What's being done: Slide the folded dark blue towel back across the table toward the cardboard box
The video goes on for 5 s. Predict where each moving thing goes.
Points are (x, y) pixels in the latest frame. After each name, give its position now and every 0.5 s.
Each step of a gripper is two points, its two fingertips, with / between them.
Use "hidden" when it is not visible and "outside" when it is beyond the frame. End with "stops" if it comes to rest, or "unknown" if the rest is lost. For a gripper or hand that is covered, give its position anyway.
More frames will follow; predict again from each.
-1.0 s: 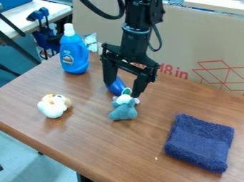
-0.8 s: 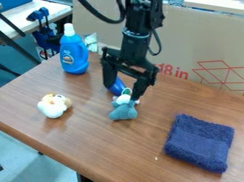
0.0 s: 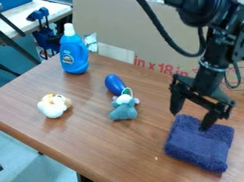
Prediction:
folded dark blue towel: (200, 143) (200, 143) (199, 146) (198, 147) (198, 127) (197, 123) (198, 121) (197, 110) (194, 104) (189, 104) (189, 104)
black robot gripper: (174, 114)/(202, 130) (185, 128)/(214, 142) (193, 144)/(224, 158) (190, 149)/(221, 164) (192, 124)/(215, 144) (197, 120)/(219, 137) (199, 120)/(220, 137) (199, 106)/(219, 123) (197, 98)/(217, 113) (191, 94)/(212, 110) (187, 75)/(213, 95)

